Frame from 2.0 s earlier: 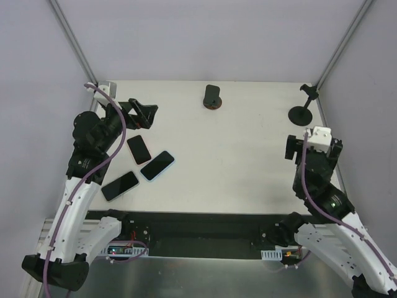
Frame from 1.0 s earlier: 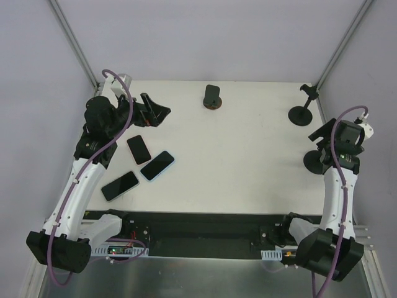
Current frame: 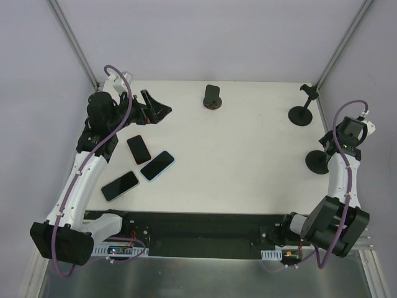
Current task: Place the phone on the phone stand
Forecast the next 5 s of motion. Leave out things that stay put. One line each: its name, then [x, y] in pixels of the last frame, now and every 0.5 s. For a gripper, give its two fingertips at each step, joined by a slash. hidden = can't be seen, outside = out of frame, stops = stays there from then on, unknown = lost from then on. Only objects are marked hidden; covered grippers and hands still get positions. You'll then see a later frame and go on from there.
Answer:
phone in light blue case: [158, 166] [158, 166] [158, 166] [158, 166] [158, 166] [158, 166] [158, 166] [158, 166] [159, 167] [165, 171] [165, 171]
black round-base clamp phone stand: [322, 155] [313, 152] [253, 153] [228, 159] stops
robot's left gripper: [155, 107]/[171, 107] [156, 108]/[171, 107] [159, 109]/[173, 108] [161, 110]/[175, 109] [162, 114]/[178, 110] [168, 134]/[187, 138] [156, 149]/[175, 155] [157, 155]/[175, 161] [163, 159]/[171, 162] [166, 160]/[179, 166] [164, 161]/[181, 170]
robot's right gripper: [328, 141]/[336, 149] [317, 140]/[321, 143] [254, 145]/[259, 145] [227, 154]/[233, 152] [231, 160]/[249, 150] [236, 172]/[254, 162] [234, 176]/[251, 165] [232, 173]/[249, 162] [234, 172]/[252, 161] [233, 172]/[252, 163] [230, 172]/[247, 163]

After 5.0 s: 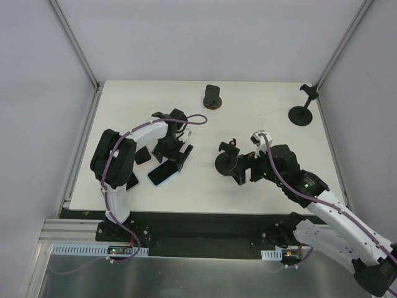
phone in light blue case: [165, 171] [165, 171] [166, 173] [166, 174] [172, 171] [176, 168] [176, 168] [176, 167] [176, 155] [171, 135] [166, 132]
robot's left gripper: [163, 162]/[181, 170] [162, 164]/[179, 173] [166, 167]/[178, 174] [167, 168]/[180, 175] [174, 161]/[190, 168] [169, 166]/[187, 175] [170, 167]/[183, 173] [171, 167]/[183, 173] [172, 155]/[185, 161] [160, 134]/[176, 140] [160, 132]/[176, 139]
robot's right gripper: [230, 172]/[247, 163] [230, 170]/[248, 163] [230, 171]/[248, 165] [228, 172]/[246, 167] [228, 171]/[247, 166] [229, 171]/[247, 165] [230, 170]/[248, 165] [236, 164]/[256, 160] [238, 161]/[259, 155] [235, 138]/[258, 132] [177, 132]/[196, 126]

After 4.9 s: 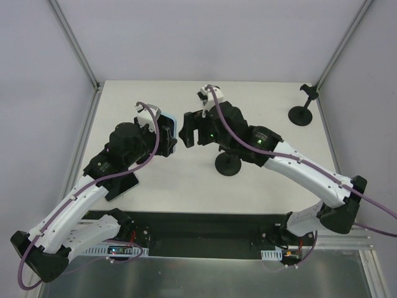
phone in light blue case: [166, 132] [170, 135] [188, 148] [204, 164] [203, 175] [199, 161] [207, 160] [209, 164] [194, 155] [180, 147] [189, 137]
robot's left gripper: [160, 132]/[176, 139] [162, 132]/[178, 139] [175, 140]/[188, 150] [201, 157]/[202, 169] [208, 175]/[208, 177] [202, 159]/[203, 160] [211, 158]/[212, 158] [213, 158]/[214, 162] [212, 157]/[212, 158] [182, 139]/[183, 140] [194, 120]/[196, 121]
robot's right gripper: [181, 133]/[200, 126] [171, 127]/[179, 125] [184, 138]/[185, 137] [209, 159]/[210, 158] [207, 168]/[207, 167] [211, 166]/[226, 149] [204, 177]/[211, 166] [207, 180]/[207, 179] [206, 184]/[211, 174] [230, 160]/[253, 157] [235, 155]/[244, 154]

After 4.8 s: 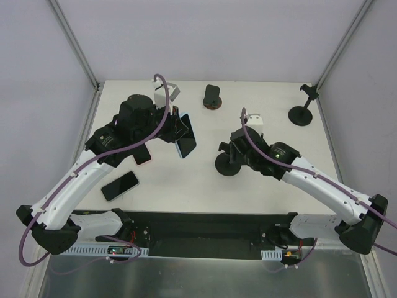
phone in light blue case: [185, 135] [198, 139] [204, 153] [211, 162] [215, 167] [215, 168] [214, 168] [214, 167] [215, 166] [217, 161] [221, 156]
black round-base clamp phone stand: [228, 159] [228, 159] [218, 162] [207, 168] [200, 172] [198, 174] [196, 175] [196, 175] [198, 175] [206, 167] hidden
robot's left gripper: [187, 128]/[189, 129] [203, 132]/[204, 133] [205, 141]/[206, 142] [217, 158]/[217, 160] [222, 164]/[222, 166] [221, 163]/[220, 164] [220, 162]/[219, 164] [220, 162]/[219, 163] [220, 162]/[219, 164] [218, 157]/[218, 159] [222, 152]/[223, 154]
robot's right gripper: [234, 153]/[247, 153] [235, 154]/[242, 154] [236, 150]/[236, 150] [217, 159]/[218, 158] [212, 161]/[213, 160] [209, 161]/[210, 160] [210, 161]/[210, 161] [210, 162]/[210, 162] [212, 162]/[213, 161] [215, 158]/[215, 158] [235, 154]/[236, 154]

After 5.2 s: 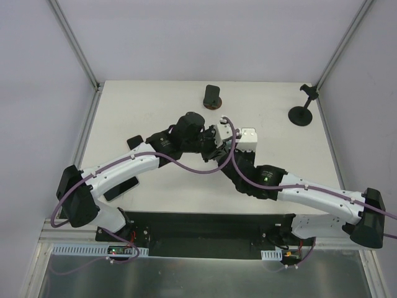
phone in light blue case: [225, 153] [224, 153] [219, 147] [212, 158] [209, 161] [210, 159] [213, 154] [214, 155] [213, 151] stops
black round-base clamp phone stand: hidden hidden [220, 148] [218, 159] [215, 164] [215, 165] [212, 160] stops
robot's left gripper: [221, 147]/[222, 149] [222, 151]/[223, 153] [220, 136]/[222, 138] [213, 158]/[213, 160] [210, 162]/[210, 164] [209, 156]/[210, 158] [215, 151]/[216, 153] [217, 154]/[217, 156] [206, 134]/[216, 154] [160, 109]/[184, 122] [158, 111]/[183, 122]
robot's right gripper: [238, 152]/[238, 152] [237, 156]/[238, 156] [229, 160]/[247, 152] [225, 168]/[236, 157] [216, 170]/[224, 155] [214, 160]/[216, 157] [218, 155]/[219, 155] [233, 158]/[250, 153] [223, 165]/[241, 156] [205, 153]/[226, 143] [198, 146]/[221, 138]

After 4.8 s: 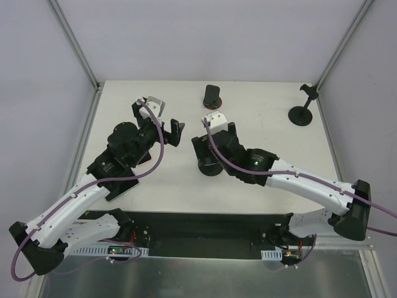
phone in light blue case: [213, 150] hidden hidden [213, 150] [213, 150] [195, 133] [137, 100] [108, 92] [108, 92] [103, 96] [102, 96]
black round-base clamp phone stand: [211, 160] [211, 160] [211, 160] [211, 160] [211, 160] [195, 149] [142, 118] [113, 112] [113, 112] [108, 111] [107, 110]
robot's left gripper: [159, 111]/[184, 122] [155, 110]/[180, 120] [152, 110]/[177, 119] [182, 114]/[201, 129] [206, 139]/[213, 147] [194, 129]/[196, 130] [114, 82]/[116, 82] [103, 84]/[104, 84] [104, 85]/[105, 85] [90, 77]/[109, 77] [116, 78]/[137, 73]
robot's right gripper: [199, 149]/[221, 139] [200, 147]/[223, 140] [201, 146]/[220, 140] [218, 159]/[239, 146] [241, 176]/[260, 162] [243, 180]/[261, 165] [236, 181]/[254, 166] [239, 170]/[259, 157] [237, 167]/[257, 155] [238, 166]/[258, 155] [216, 159]/[235, 150]

